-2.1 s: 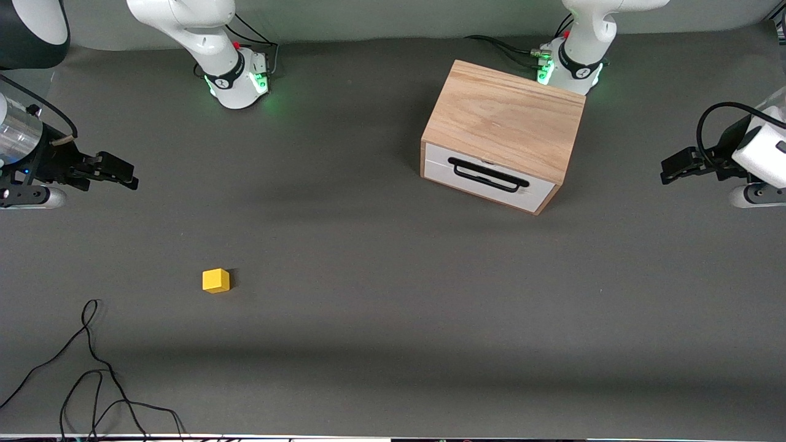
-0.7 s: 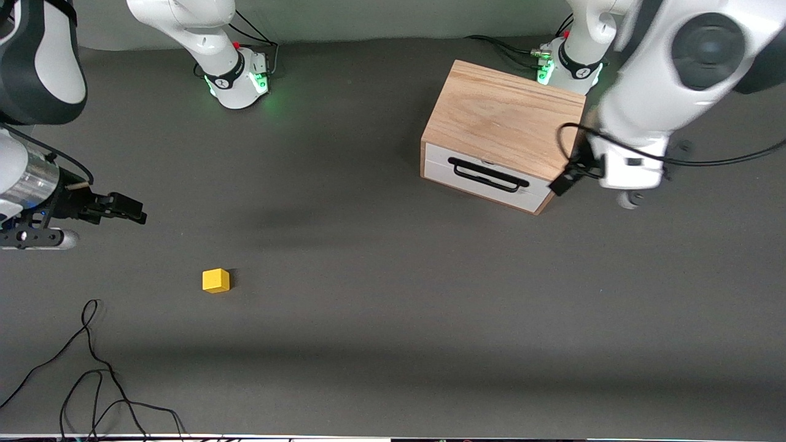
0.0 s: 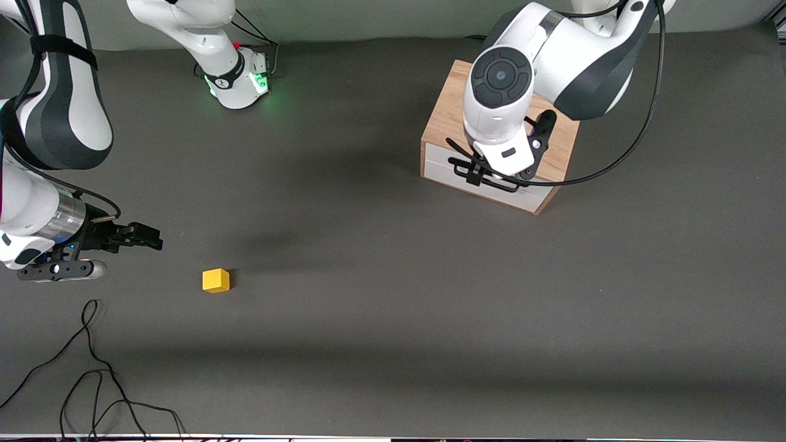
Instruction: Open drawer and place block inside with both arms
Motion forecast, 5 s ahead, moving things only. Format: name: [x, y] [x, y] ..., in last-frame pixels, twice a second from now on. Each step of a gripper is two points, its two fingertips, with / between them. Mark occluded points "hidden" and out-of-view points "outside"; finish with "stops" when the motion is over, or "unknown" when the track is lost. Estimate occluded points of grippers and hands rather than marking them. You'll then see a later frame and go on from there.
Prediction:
white-fronted wooden drawer with black handle: [499, 150] [499, 150] [499, 150] [499, 150] [499, 150] [498, 152] [493, 162] [486, 178] [480, 194] [475, 205] [475, 205]
robot's left gripper: [477, 174]/[493, 135] [475, 199]/[487, 162] [474, 209]/[485, 175] [474, 207]/[484, 174] [473, 208]/[484, 175] [470, 214]/[481, 181] [463, 228]/[475, 196] [454, 248]/[466, 215] [447, 265]/[460, 232] [438, 281]/[451, 248] [463, 304]/[480, 270]
robot's right gripper: [119, 248]/[159, 246] [119, 252]/[159, 249] [126, 259]/[165, 256] [132, 263]/[171, 259] [132, 263]/[171, 259] [133, 263]/[172, 259] [140, 269]/[178, 264] [162, 279]/[197, 275] [167, 280]/[201, 277] [185, 284]/[217, 280] [198, 284]/[229, 280]

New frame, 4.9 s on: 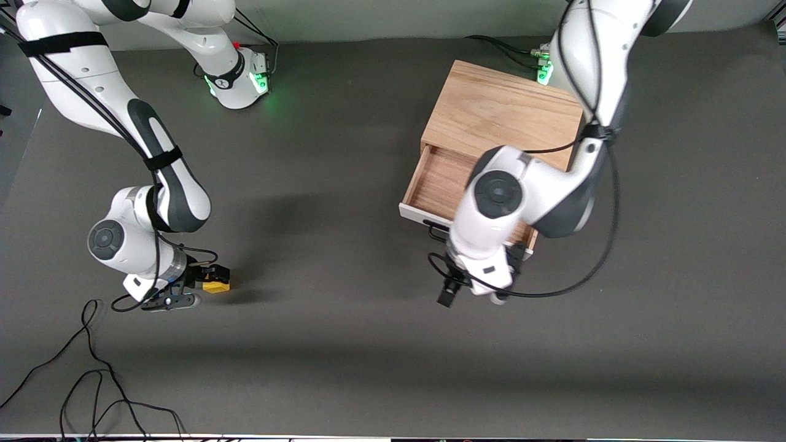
yellow block: [216, 281] [216, 281] [216, 281] [215, 281] [213, 279] [232, 265] [302, 237] [412, 195] [459, 188] [462, 201] [464, 210]
robot's left gripper: [445, 298]/[461, 265] [553, 289]/[582, 256] [652, 231]/[698, 217] [658, 195]/[708, 192] [667, 186]/[718, 185] [667, 189]/[718, 188] [664, 190]/[716, 190] [666, 190]/[718, 190] [664, 190]/[716, 190] stops
robot's right gripper: [194, 284]/[226, 281] [204, 284]/[229, 281] [204, 285]/[229, 281] [208, 285]/[226, 283] [198, 284]/[216, 281] [219, 269]/[241, 268] [291, 236]/[314, 239] [404, 193]/[426, 199] [446, 187]/[467, 192] [444, 193]/[463, 199] [441, 190]/[475, 200]

